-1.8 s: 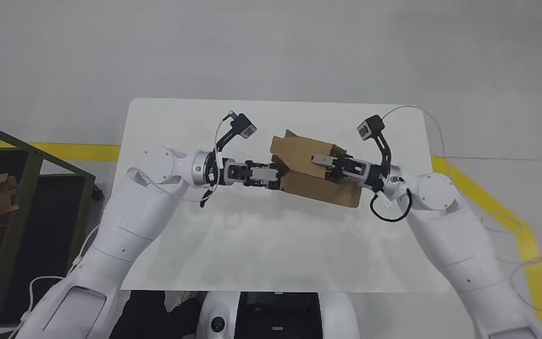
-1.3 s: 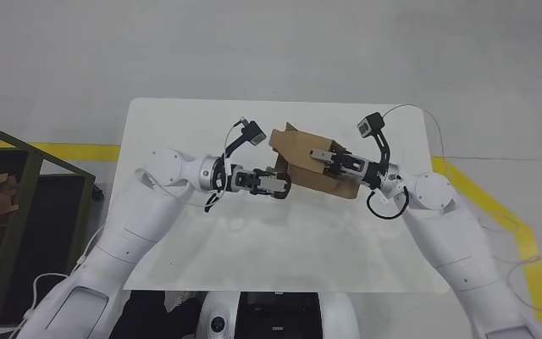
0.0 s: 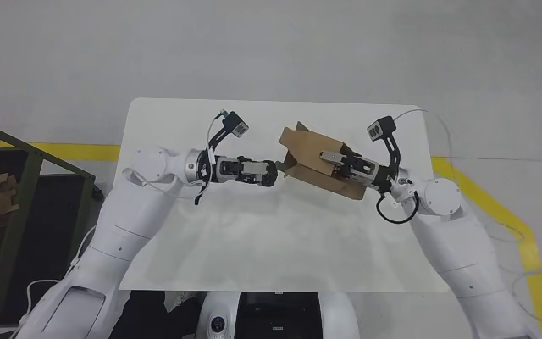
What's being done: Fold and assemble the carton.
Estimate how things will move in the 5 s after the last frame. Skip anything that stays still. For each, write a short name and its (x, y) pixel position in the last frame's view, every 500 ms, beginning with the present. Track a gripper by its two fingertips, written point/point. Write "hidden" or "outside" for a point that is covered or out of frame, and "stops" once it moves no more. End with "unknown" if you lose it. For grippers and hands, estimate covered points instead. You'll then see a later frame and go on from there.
brown cardboard carton: (322, 162) (318, 169) (311, 175) (307, 179) (321, 170) (333, 167) (337, 165) stops
robot's left gripper: (277, 174)/(266, 168) (272, 169)/(262, 158) (284, 178)/(273, 168) (286, 179)/(276, 169) (282, 176)/(270, 166) (271, 165)/(265, 180) (269, 163)/(265, 183) (273, 145)/(269, 181) (261, 135)/(266, 185) (268, 141)/(273, 195) (269, 142)/(274, 196)
robot's right gripper: (320, 153)/(320, 153) (319, 164)/(319, 164) (309, 173)/(309, 173) (304, 178)/(304, 178) (320, 165)/(320, 165) (333, 160)/(333, 161) (338, 158)/(337, 158) stops

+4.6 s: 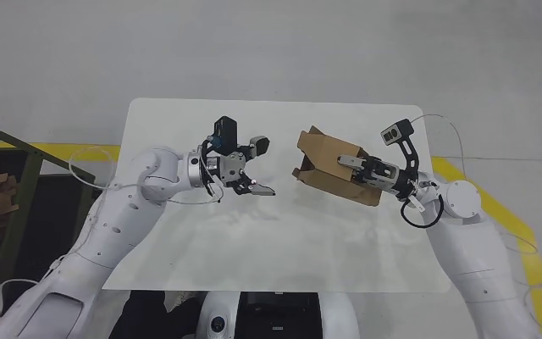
brown cardboard carton: (338, 165) (338, 165) (338, 165) (337, 165) (331, 169) (324, 175) (323, 178) (322, 181) (321, 184) stops
robot's left gripper: (269, 142)/(273, 196) (269, 142)/(274, 197) (283, 154)/(284, 212) (300, 168)/(295, 226) (304, 166)/(296, 225) (304, 165)/(296, 224) (302, 164)/(294, 222) (304, 172)/(298, 213) (302, 175)/(297, 205) (300, 174)/(296, 203) (304, 180)/(301, 199)
robot's right gripper: (338, 158)/(337, 158) (338, 158)/(337, 158) (338, 158)/(337, 158) (336, 158)/(336, 158) (328, 165)/(328, 166) (323, 175)/(323, 175) (323, 177)/(322, 177) (322, 180)/(322, 180) (322, 183)/(322, 183) stops

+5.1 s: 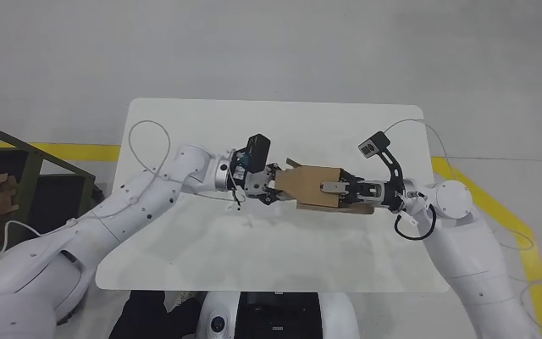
robot's left gripper: (305, 180)/(302, 200) (308, 183)/(305, 203) (292, 166)/(291, 181) (273, 141)/(275, 155) (286, 144)/(288, 164) (295, 168)/(295, 177) (302, 174)/(302, 185) (293, 168)/(293, 179) (300, 181)/(300, 193) (292, 171)/(292, 183) (267, 145)/(269, 183)
robot's right gripper: (320, 186)/(320, 186) (321, 186)/(321, 186) (324, 183)/(324, 183) (319, 189)/(319, 189) (314, 192)/(314, 192) (319, 187)/(319, 187) (319, 188)/(319, 188) (327, 180)/(326, 180) (324, 183)/(323, 183) (328, 175)/(328, 175) (331, 166)/(331, 166)

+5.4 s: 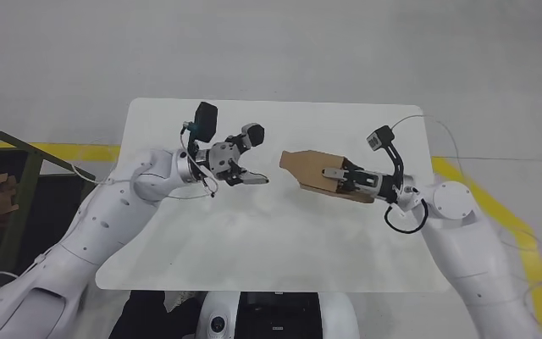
brown cardboard carton: (324, 175) (320, 182) (319, 187) (320, 190) (321, 191) (323, 192) (324, 192) (324, 193) (323, 193) (322, 193) (316, 191)
robot's left gripper: (263, 130)/(266, 183) (272, 130)/(281, 174) (273, 133)/(283, 174) (278, 135)/(283, 176) (284, 140)/(288, 181) (289, 143)/(291, 185) (291, 149)/(294, 191) (297, 152)/(299, 195) (301, 151)/(303, 195) (302, 150)/(303, 195) (286, 143)/(289, 188)
robot's right gripper: (322, 171)/(322, 171) (318, 181)/(318, 181) (318, 186)/(318, 186) (319, 189)/(319, 189) (318, 191)/(318, 191) (320, 191)/(320, 192) (322, 191)/(321, 192) (319, 192)/(319, 192) (319, 193)/(319, 193) (319, 193)/(319, 193) (316, 186)/(316, 186)

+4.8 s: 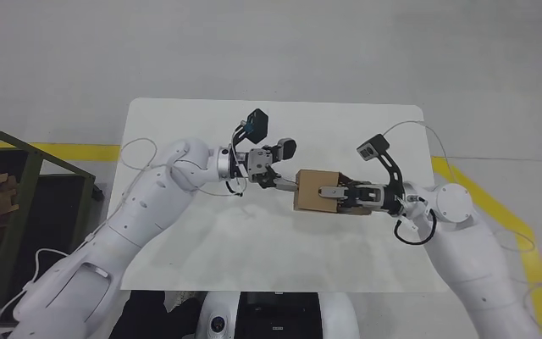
brown cardboard carton: (322, 192) (306, 191) (292, 194) (286, 199) stops
robot's left gripper: (296, 146)/(297, 191) (272, 142)/(277, 192) (242, 147)/(251, 197) (232, 151)/(242, 199) (240, 159)/(249, 204) (259, 166)/(262, 213) (259, 168)/(262, 215) (267, 172)/(266, 220) (272, 171)/(270, 218) stops
robot's right gripper: (319, 191)/(318, 191) (307, 178)/(307, 178) (282, 191)/(282, 191) (275, 193)/(279, 198) (307, 196)/(306, 203) (325, 199)/(322, 199) (325, 198)/(322, 199) (325, 198)/(322, 199) (325, 198)/(322, 199) (321, 197)/(319, 198) (311, 204)/(312, 204)

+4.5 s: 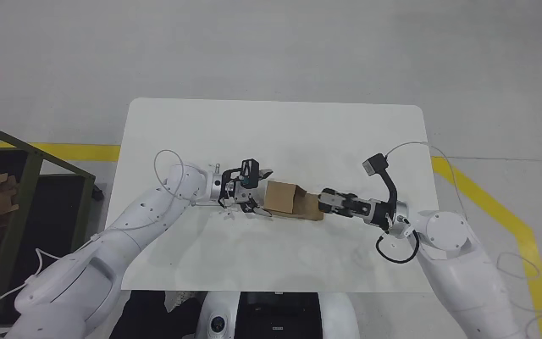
robot's right gripper: (321, 197)/(319, 198) (311, 204)/(312, 204) (303, 216)/(303, 216) (299, 209)/(299, 209) (300, 205)/(300, 205) (297, 217)/(297, 217) (284, 208)/(284, 208) (276, 205)/(276, 205) (293, 205)/(293, 205) (312, 196)/(312, 196) (298, 200)/(298, 201)

